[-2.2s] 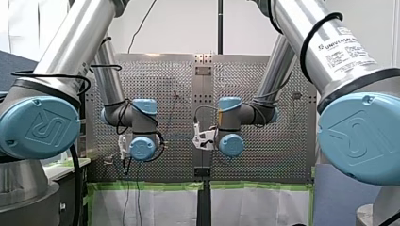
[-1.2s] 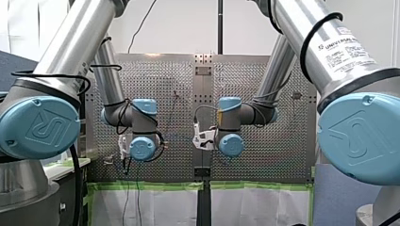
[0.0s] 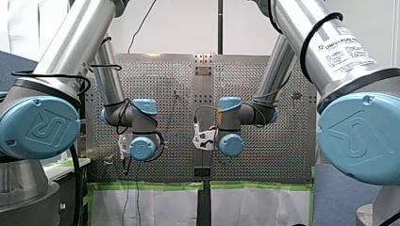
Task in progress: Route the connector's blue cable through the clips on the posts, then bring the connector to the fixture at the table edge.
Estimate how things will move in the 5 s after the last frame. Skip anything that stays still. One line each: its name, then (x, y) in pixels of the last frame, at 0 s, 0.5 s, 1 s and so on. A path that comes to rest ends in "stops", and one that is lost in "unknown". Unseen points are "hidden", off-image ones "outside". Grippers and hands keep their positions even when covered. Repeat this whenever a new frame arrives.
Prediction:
thin blue cable: (154, 142) (154, 142) (154, 142) (154, 142) (154, 142) (153, 144) (150, 152) (150, 153) (153, 149) stops
robot's left gripper: (157, 138) (157, 138) (157, 138) (157, 138) (157, 138) (157, 138) (155, 148) (155, 148) (154, 136) (155, 118) (152, 99)
robot's right gripper: (214, 133) (214, 133) (214, 133) (214, 133) (214, 133) (214, 133) (210, 148) (210, 154) (206, 136) (206, 109) (211, 93)

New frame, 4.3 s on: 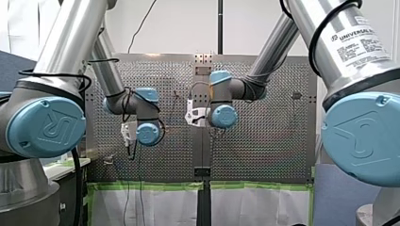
robot's left gripper: (156, 124) (153, 106) (150, 88) (152, 90) (153, 93) (153, 91) (154, 93) (155, 92) (157, 93) stops
robot's right gripper: (206, 119) (209, 95) (214, 95) (215, 96) (218, 98) (223, 99) (223, 98) (224, 98) (229, 97) (230, 97) (234, 92)

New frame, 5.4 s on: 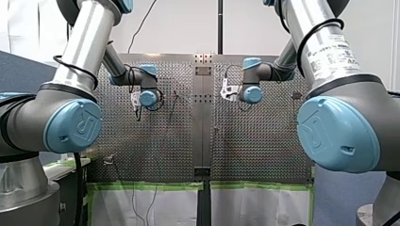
robot's left gripper: (159, 95) (159, 95) (159, 96) (158, 96) (155, 98) (159, 103) (158, 103) (160, 96) (162, 97) (170, 94) (167, 92)

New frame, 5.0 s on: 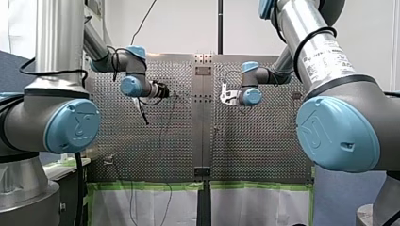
robot's left gripper: (167, 92) (174, 88) (180, 89) (182, 87) (183, 92) (185, 93) (183, 93) (183, 97) (183, 95) (182, 94) (185, 94)

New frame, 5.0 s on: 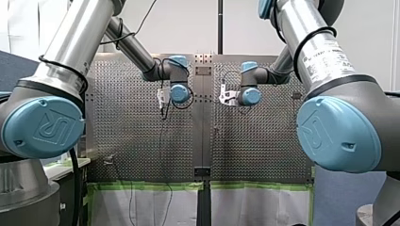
robot's left gripper: (185, 94) (191, 95) (192, 103) (192, 112) (191, 115) (193, 123) (194, 124) (195, 129) (196, 129) (200, 128) (201, 127)
robot's right gripper: (233, 100) (233, 101) (236, 109) (238, 119) (237, 125) (239, 127) (243, 130) (246, 138) (250, 134) stops

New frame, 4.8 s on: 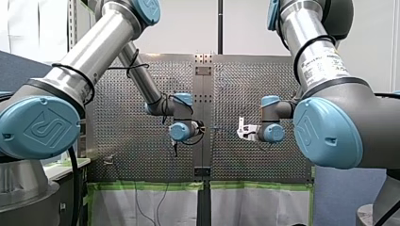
robot's right gripper: (250, 133) (252, 133) (254, 134) (254, 133) (255, 133) (256, 133) (257, 132) (258, 130) (258, 130) (258, 134) (258, 130)

